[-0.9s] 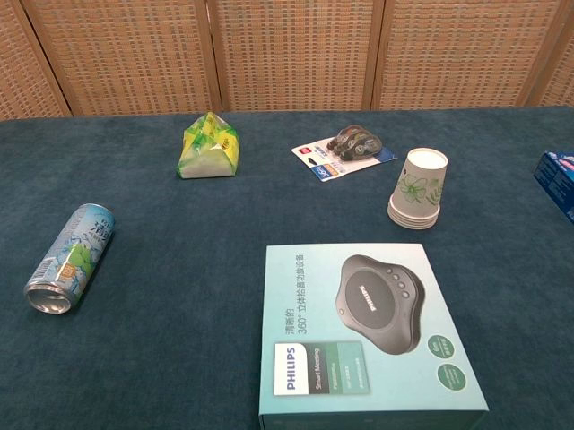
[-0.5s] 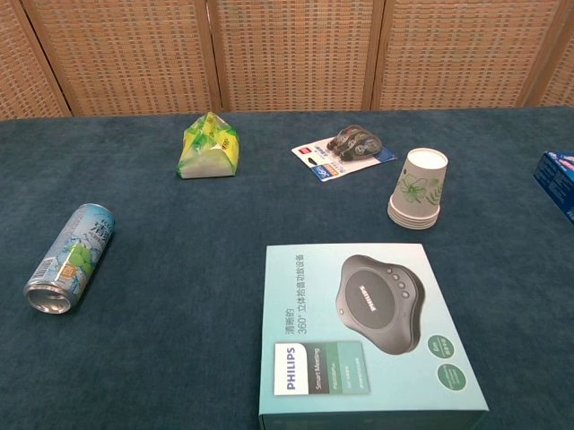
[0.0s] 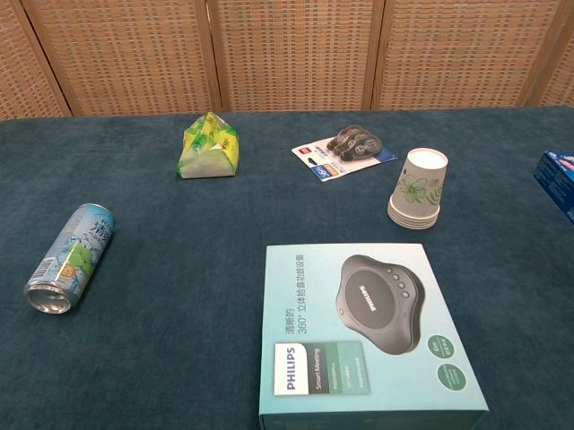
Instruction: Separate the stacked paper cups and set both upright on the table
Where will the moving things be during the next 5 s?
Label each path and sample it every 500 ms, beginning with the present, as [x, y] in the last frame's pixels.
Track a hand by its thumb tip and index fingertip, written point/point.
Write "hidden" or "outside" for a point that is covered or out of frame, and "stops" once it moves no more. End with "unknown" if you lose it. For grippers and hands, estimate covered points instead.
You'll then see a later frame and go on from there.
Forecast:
white floral paper cup: [420, 184] [420, 184] [420, 184] [420, 184] [418, 181] [380, 144] [320, 97] [287, 87] [285, 90] [290, 93] [294, 89]
stack of white floral paper cups: [417, 193] [417, 193] [417, 193] [417, 193] [416, 190] [375, 153] [311, 105] [277, 94] [275, 96] [279, 98] [282, 93]
left robot hand: outside outside outside outside outside outside [72, 92]/[82, 0] [155, 105]/[169, 39] [222, 104]/[229, 54] [239, 97]/[246, 61] [242, 82]/[249, 65]
right robot hand: outside [474, 176]/[421, 107] [455, 184]/[409, 123] [436, 188]/[403, 146] [430, 188]/[407, 154] [396, 147]/[381, 108] [337, 94]/[339, 59] [303, 80]/[313, 56] [301, 82]/[312, 60] [305, 85]/[317, 63] [309, 84]/[321, 62]

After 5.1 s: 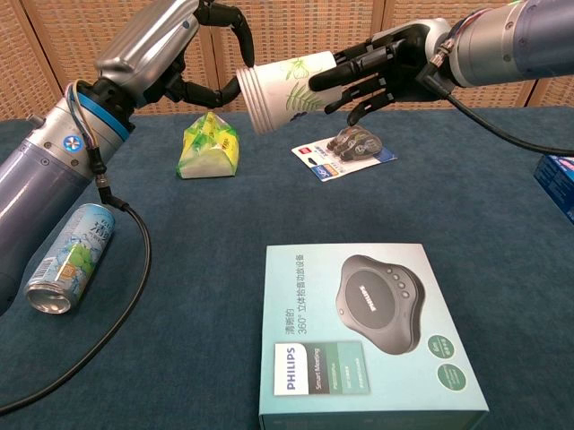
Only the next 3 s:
white floral paper cup: [295, 88] [302, 87] [341, 83] [383, 117] [415, 163] [422, 186] [419, 187]
stack of white floral paper cups: [283, 91] [282, 91] [206, 96] [136, 118] [106, 175] [160, 188] [189, 203]
left robot hand: [243, 79]/[250, 65] [242, 76]/[249, 63] [191, 62]/[197, 54] [126, 86]/[133, 79] [95, 143]/[104, 124] [98, 148]/[126, 75] outside
right robot hand: [310, 84]/[322, 62] [317, 82]/[328, 60] [353, 81]/[365, 56] [399, 120]/[395, 86] [432, 161]/[410, 119] [471, 157]/[428, 73] [556, 135]/[515, 26]

